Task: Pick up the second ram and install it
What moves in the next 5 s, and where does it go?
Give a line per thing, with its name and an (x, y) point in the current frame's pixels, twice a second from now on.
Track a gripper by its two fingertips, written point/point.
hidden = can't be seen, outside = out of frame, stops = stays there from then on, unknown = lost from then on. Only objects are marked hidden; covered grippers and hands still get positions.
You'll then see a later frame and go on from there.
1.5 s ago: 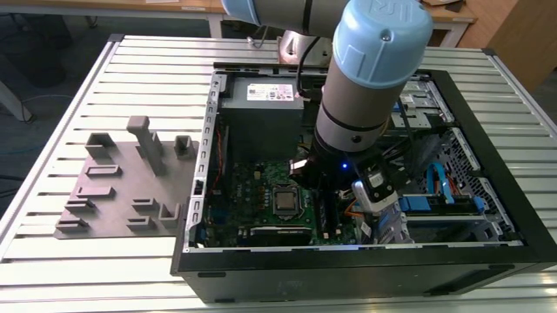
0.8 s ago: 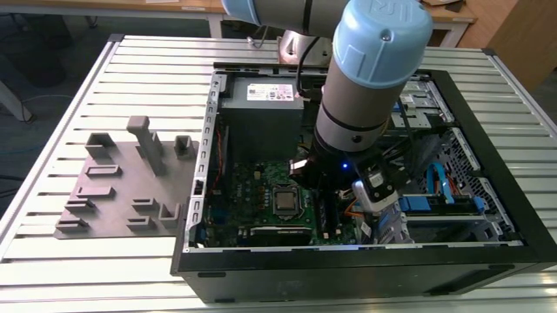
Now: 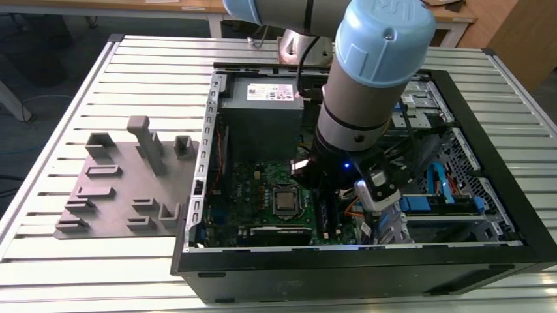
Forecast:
gripper: (323, 196)/(323, 196) (324, 196)/(323, 196) (323, 196)/(323, 196) (323, 197)/(323, 197) (323, 198)/(323, 198) (323, 198)/(323, 198) (325, 198)/(321, 198) (326, 195)/(321, 195) (327, 189)/(325, 189) (327, 185)/(327, 185) (327, 185)/(327, 185)

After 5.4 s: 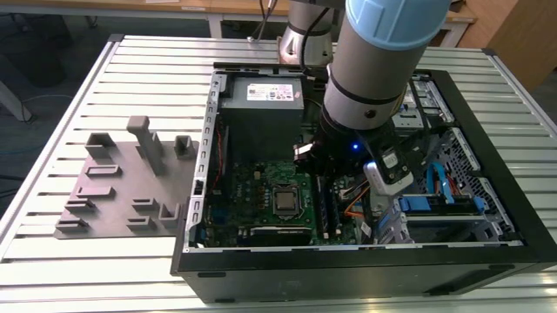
gripper: (327, 185)/(327, 185) (326, 184)/(326, 184) (324, 180)/(324, 180) (322, 175)/(322, 175) (320, 171)/(320, 171) (319, 170)/(319, 170) (318, 171)/(318, 171) (319, 169)/(319, 169) (320, 172)/(320, 172) (320, 181)/(320, 181) (321, 192)/(321, 192)

